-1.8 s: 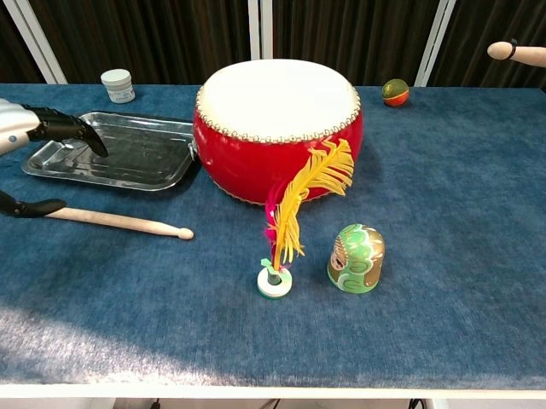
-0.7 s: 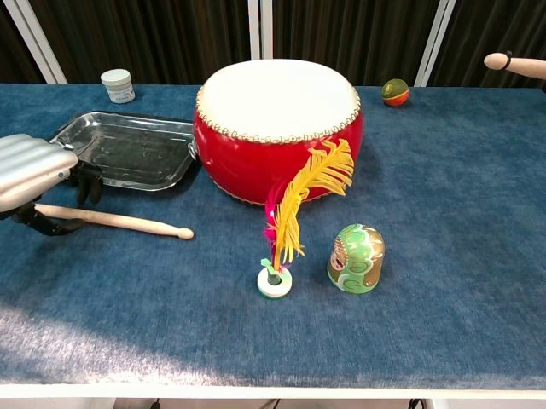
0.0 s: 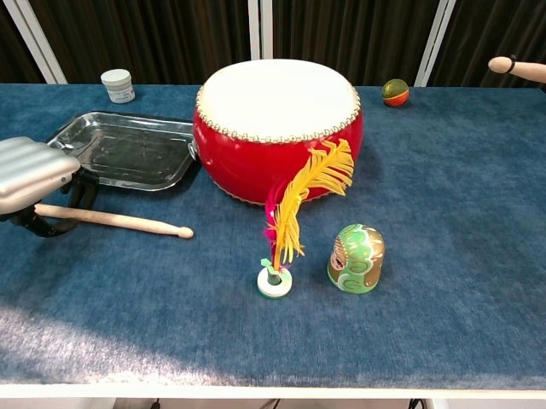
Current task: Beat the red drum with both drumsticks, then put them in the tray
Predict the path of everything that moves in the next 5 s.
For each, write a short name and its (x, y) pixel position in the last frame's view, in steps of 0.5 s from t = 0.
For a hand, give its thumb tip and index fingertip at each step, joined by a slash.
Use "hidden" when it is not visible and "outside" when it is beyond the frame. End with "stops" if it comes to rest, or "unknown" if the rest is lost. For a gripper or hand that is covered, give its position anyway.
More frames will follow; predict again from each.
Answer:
plain wooden drumstick: (113, 220) (96, 212) (80, 179) (77, 60) (125, 54) (169, 78) (147, 26) (172, 80) (111, 17) (83, 62) (80, 100)
wooden drumstick with black band: (522, 70) (525, 50) (519, 29) (471, 13) (423, 39) hidden (391, 66) hidden (377, 82) hidden hidden
left robot hand: (77, 222)/(84, 212) (59, 219)/(66, 207) (44, 216)/(51, 204) outside outside (128, 78)/(135, 60) (100, 32)/(106, 13) (132, 82)/(140, 61) (61, 27)/(67, 5) (35, 71)/(40, 49) (41, 107)/(45, 89)
right robot hand: outside outside outside (519, 17)/(527, 2) (456, 40)/(450, 24) outside (415, 66)/(397, 49) outside (401, 88)/(384, 68) outside outside

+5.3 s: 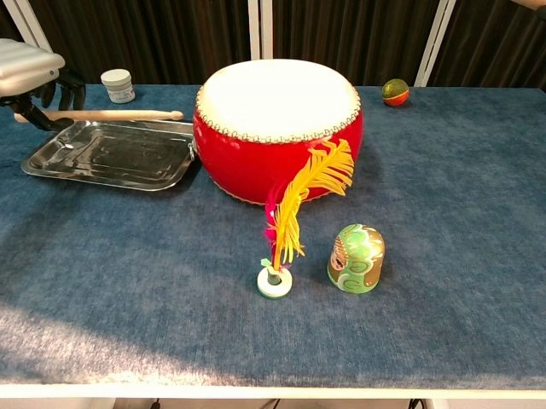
plain wooden drumstick: (99, 116) (105, 149) stops
wooden drumstick with black band: (531, 3) (473, 11) (391, 11) (317, 8) (285, 7) (275, 12) (263, 12) (256, 20) (258, 21) (251, 19) (177, 16)
left robot hand: (73, 122)/(78, 110) (66, 115)/(87, 80) (86, 58)/(103, 30) (143, 20)/(152, 0) (199, 20)/(203, 0) (224, 22)/(227, 0) (240, 21)/(239, 0) (237, 16)/(227, 4) (235, 20)/(226, 7) (223, 10)/(215, 2) (140, 11)/(133, 4)
right robot hand: outside (509, 32)/(514, 9) (426, 25)/(429, 5) (352, 21)/(355, 2) (318, 21)/(321, 2) (304, 25)/(307, 4) (294, 26)/(297, 6) (291, 34)/(301, 14) (292, 33)/(302, 12) (320, 45)/(305, 11) (336, 26)/(328, 0)

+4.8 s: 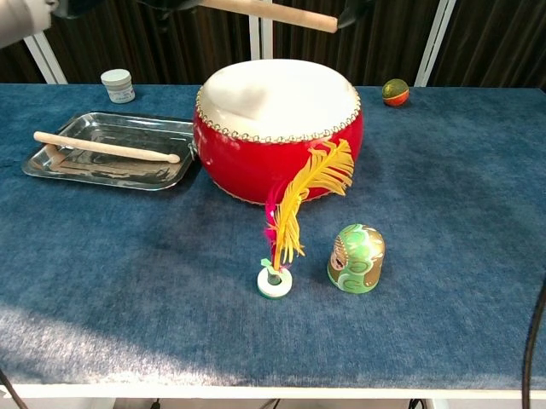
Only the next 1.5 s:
wooden drumstick with black band: (239, 5) (84, 32) (88, 95) (97, 126)
left robot hand: (203, 2)/(196, 0) (44, 24)/(39, 10) (57, 85)/(53, 75) (61, 115)/(69, 105)

